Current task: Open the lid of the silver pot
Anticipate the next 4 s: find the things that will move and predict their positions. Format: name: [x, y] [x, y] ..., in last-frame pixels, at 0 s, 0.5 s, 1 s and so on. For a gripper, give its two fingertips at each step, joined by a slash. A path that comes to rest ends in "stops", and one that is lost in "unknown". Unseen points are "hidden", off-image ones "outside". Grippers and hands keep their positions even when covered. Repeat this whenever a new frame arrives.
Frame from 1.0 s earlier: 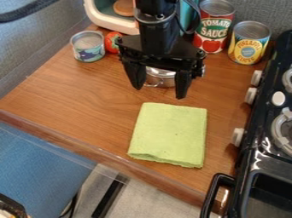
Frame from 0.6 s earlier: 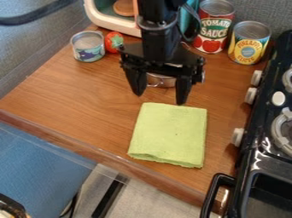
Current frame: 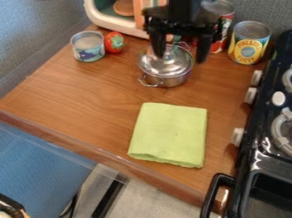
silver pot lid: [166, 60] [166, 60] [166, 60] [167, 61] [169, 61] [162, 41] [133, 51] [112, 66] [109, 78]
silver pot with handles: [166, 66] [166, 66] [166, 66] [167, 66] [169, 66] [172, 68] stops
black robot gripper: [160, 57]/[200, 62] [158, 43]/[194, 45] [160, 51]/[193, 53] [159, 56]/[182, 58] [162, 58]/[174, 59] [155, 36]/[168, 36] [126, 46]/[139, 46] [105, 62]/[118, 61] [102, 74]/[114, 73]

